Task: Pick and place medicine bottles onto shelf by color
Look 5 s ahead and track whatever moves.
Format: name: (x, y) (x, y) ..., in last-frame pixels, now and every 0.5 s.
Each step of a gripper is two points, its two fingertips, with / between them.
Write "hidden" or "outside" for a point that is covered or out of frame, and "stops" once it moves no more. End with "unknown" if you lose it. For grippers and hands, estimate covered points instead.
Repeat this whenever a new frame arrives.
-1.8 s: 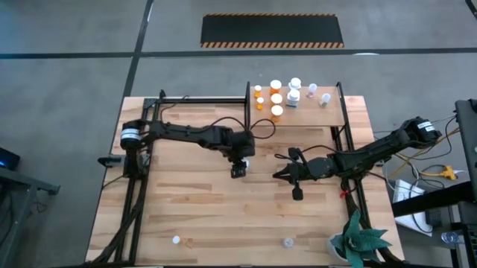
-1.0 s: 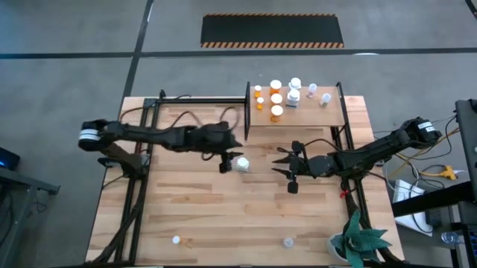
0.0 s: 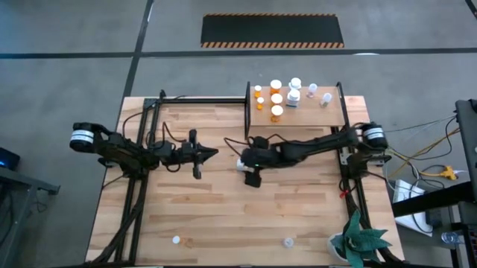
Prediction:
white medicine bottle: (243, 165) (243, 165) (262, 154) (293, 135) (305, 126) (308, 122) (303, 117) (297, 112) stops
robot's right gripper: (242, 170)/(246, 154) (239, 167)/(243, 155) (243, 166)/(244, 158) (291, 140)/(291, 132) (309, 126)/(309, 117) (309, 124)/(309, 116) (305, 119)/(305, 111) (296, 114)/(296, 106) (294, 112)/(295, 105) (292, 112)/(294, 102) (293, 111)/(295, 99)

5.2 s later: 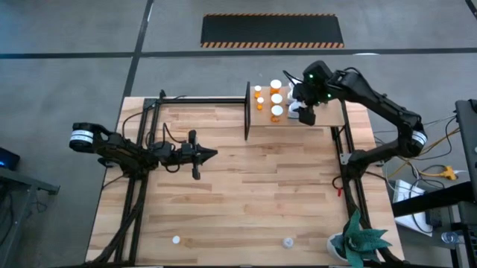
small clear bottle: (288, 243) (288, 243) (288, 243) hidden hidden hidden hidden hidden hidden (315, 112) (315, 112)
robot's right gripper: (293, 110)/(295, 98) (281, 141)/(281, 139) (284, 207)/(284, 205) (288, 251)/(293, 237) (287, 250)/(290, 238) (288, 247)/(289, 241) (295, 216)/(297, 209) (303, 134)/(307, 130) (316, 118)/(321, 114) (313, 111)/(318, 108) (313, 109)/(320, 105)

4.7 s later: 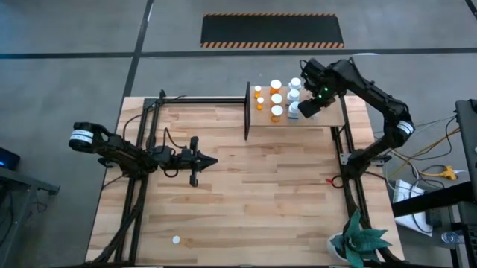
small clear bottle: hidden hidden (326, 99) (327, 99) (327, 99) (324, 99) (322, 100) (318, 100) (315, 100) (315, 100) hidden
robot's right gripper: (314, 110)/(319, 107) (312, 110)/(321, 105) (320, 95)/(331, 91) (320, 94)/(333, 92) (321, 95)/(333, 93) (320, 96)/(331, 94) (317, 98)/(326, 96) (314, 98)/(321, 97) (311, 99)/(320, 97) (312, 91)/(321, 89) (305, 100)/(307, 99)

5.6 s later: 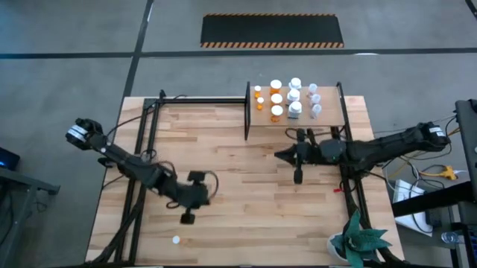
small orange bottle with white cap: (177, 240) hidden hidden hidden hidden hidden hidden hidden (219, 205) (230, 166) (232, 150)
robot's left gripper: (212, 203)/(212, 203) (180, 234)/(181, 241) (171, 234)/(175, 245) (173, 233)/(177, 244) (178, 234)/(177, 245) (181, 223)/(175, 232) (181, 226)/(176, 232) (186, 226)/(185, 229) (216, 204)/(217, 208) (234, 171)/(234, 174) (236, 151)/(236, 154)
robot's right gripper: (274, 153)/(274, 153) (273, 168)/(273, 167) (274, 171)/(274, 170) (274, 171)/(274, 171) (274, 172)/(274, 172) (274, 172)/(274, 172) (274, 172)/(274, 172) (274, 172)/(274, 172) (262, 181)/(262, 175) (242, 168)/(244, 154) (228, 151)/(232, 139)

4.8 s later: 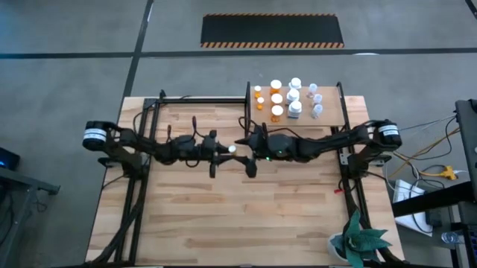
small orange bottle with white cap: (232, 150) (232, 150) (233, 149) (233, 149) (233, 149) (234, 149) (238, 143) (250, 127) (259, 116) (262, 113) (264, 112)
robot's left gripper: (236, 153)/(236, 156) (236, 151)/(236, 155) (235, 152)/(235, 155) (235, 152)/(235, 155) (235, 152)/(235, 156) (235, 149)/(235, 157) (230, 149)/(230, 159) (227, 147)/(227, 157) stops
robot's right gripper: (231, 156)/(235, 143) (224, 149)/(227, 139) (226, 148)/(227, 143) (226, 150)/(227, 145) (226, 150)/(227, 145) (227, 150)/(227, 146) (232, 142)/(233, 137) (252, 116)/(256, 113) (255, 110)/(259, 108) (257, 108)/(262, 106) (260, 105)/(265, 104)

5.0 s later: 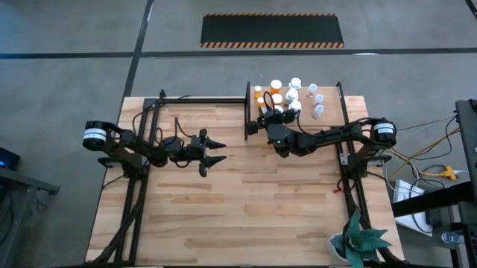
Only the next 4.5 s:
robot's left gripper: (226, 146)/(226, 156) (226, 147)/(226, 157) (226, 147)/(226, 157) (226, 147)/(226, 156) (226, 147)/(226, 156) (225, 148)/(225, 158) (217, 153)/(217, 153) (207, 151)/(207, 151) (197, 147)/(197, 147) (191, 142)/(191, 143)
robot's right gripper: (260, 105)/(265, 104) (260, 107)/(265, 105) (259, 107)/(265, 105) (257, 107)/(266, 104) (253, 104)/(265, 100) (250, 123)/(253, 119) (270, 148)/(270, 148) (291, 154)/(291, 154) (307, 154)/(307, 154) (302, 151)/(302, 151)

